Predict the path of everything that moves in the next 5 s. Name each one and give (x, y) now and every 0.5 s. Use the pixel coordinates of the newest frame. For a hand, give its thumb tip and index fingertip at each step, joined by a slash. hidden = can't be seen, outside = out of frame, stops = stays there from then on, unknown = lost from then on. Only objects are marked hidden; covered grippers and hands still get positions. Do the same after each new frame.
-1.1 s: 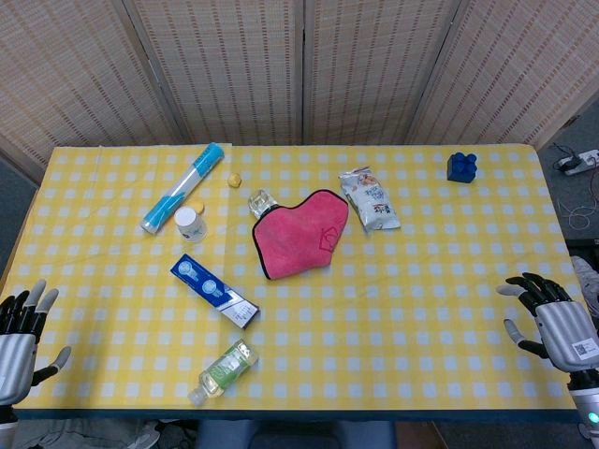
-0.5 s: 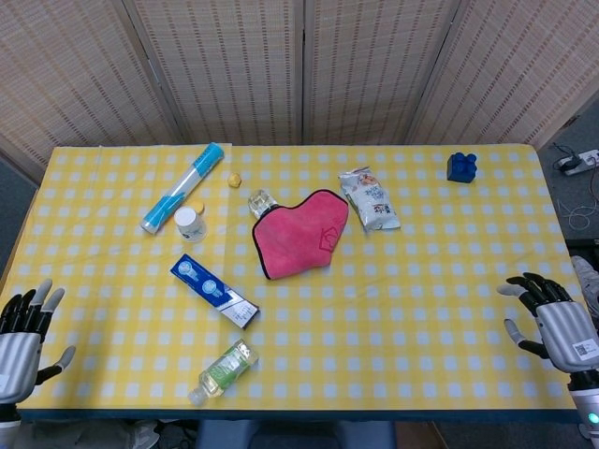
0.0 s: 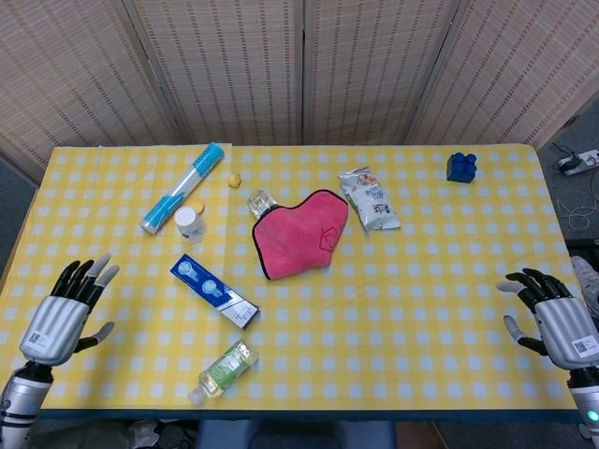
blue and white toothpaste box: (215, 292) (215, 292) (215, 292) (215, 292) (215, 292) (212, 292) (193, 284) (153, 277) (123, 272) (85, 261) (87, 262)
left robot hand: (112, 323)/(118, 267) (154, 310)/(181, 263) (176, 304)/(211, 264) (186, 298)/(222, 265) (190, 293)/(220, 265) (194, 293)/(212, 276) (172, 290)/(190, 268) (139, 286)/(152, 261) (109, 283)/(122, 255) (67, 277)/(81, 244) (64, 280)/(78, 244)

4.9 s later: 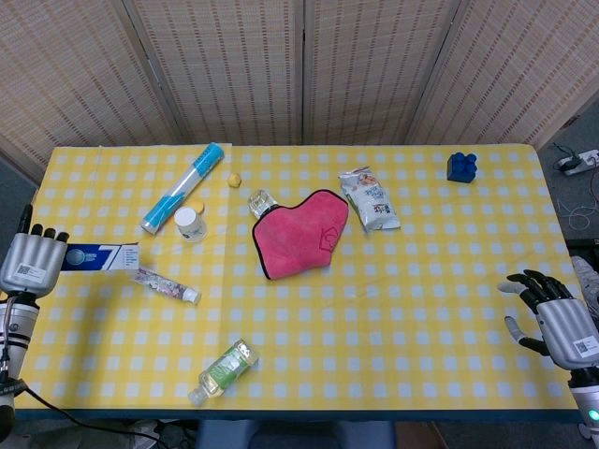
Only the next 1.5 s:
blue and white toothpaste box: (74, 257) (139, 283) (181, 312) (187, 314)
left robot hand: (52, 275)/(66, 239) (111, 298)/(126, 264) (149, 325)/(166, 292) (131, 315)/(142, 267)

